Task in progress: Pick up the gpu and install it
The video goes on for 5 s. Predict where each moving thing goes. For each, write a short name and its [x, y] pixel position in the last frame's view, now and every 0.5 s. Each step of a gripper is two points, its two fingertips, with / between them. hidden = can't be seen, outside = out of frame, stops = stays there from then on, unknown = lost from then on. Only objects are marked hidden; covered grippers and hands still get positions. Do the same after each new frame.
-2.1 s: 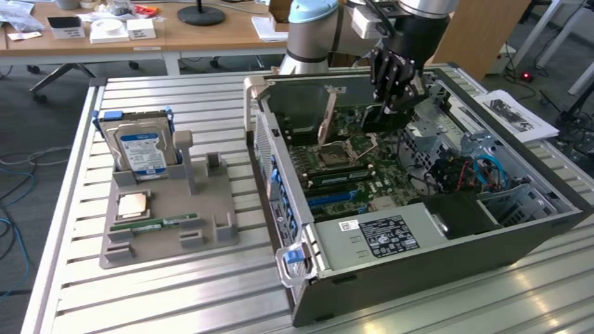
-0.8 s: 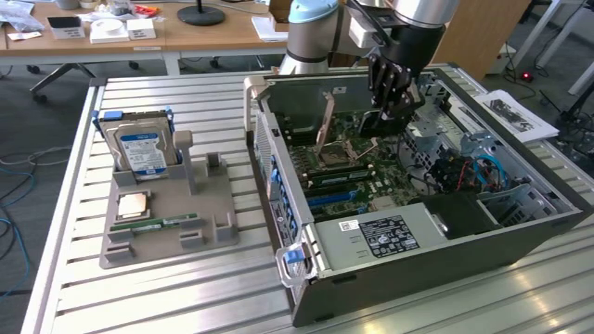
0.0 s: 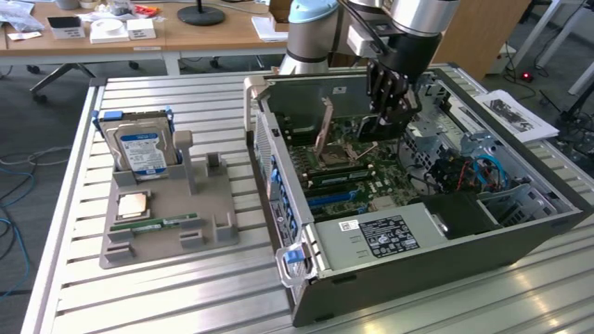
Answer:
graphics card with metal bracket: [365, 130] [364, 132] [363, 135] [363, 137] [362, 139] [363, 140] [363, 141] [364, 142] stops
gripper: [373, 125]/[377, 131] [372, 128]/[376, 135] [370, 132]/[374, 138] [370, 133]/[374, 139] [371, 135]/[375, 141] [372, 136]/[376, 143] [372, 136]/[376, 143] [372, 136]/[376, 143] [372, 137]/[376, 144] [371, 140]/[375, 147] [370, 142]/[374, 149]

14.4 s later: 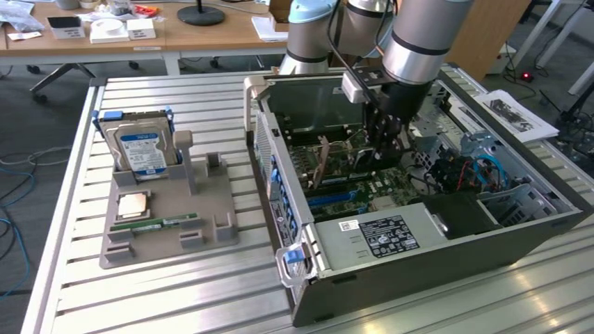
graphics card with metal bracket: [359, 163] [359, 164] [359, 164] [358, 164] [357, 166] [356, 167] [356, 168] [355, 170] [353, 171] stops
gripper: [369, 157]/[373, 164] [369, 157]/[373, 164] [369, 157]/[373, 164] [368, 157]/[372, 164] [369, 159]/[373, 166] [368, 160]/[372, 167] [367, 161]/[371, 169] [366, 163]/[370, 170] [365, 165]/[369, 172] stops

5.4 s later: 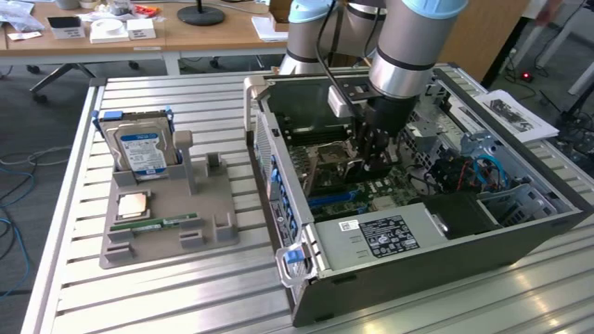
graphics card with metal bracket: [350, 173] [347, 175] [346, 175] [344, 177] [342, 178] [340, 179] [339, 180] [338, 180] stops
gripper: [359, 167]/[363, 175] [358, 169]/[361, 176] [356, 169]/[360, 177] [354, 171]/[358, 178] [352, 172]/[356, 179] [351, 173]/[355, 180] [351, 174]/[354, 182] [349, 175]/[353, 182] stops

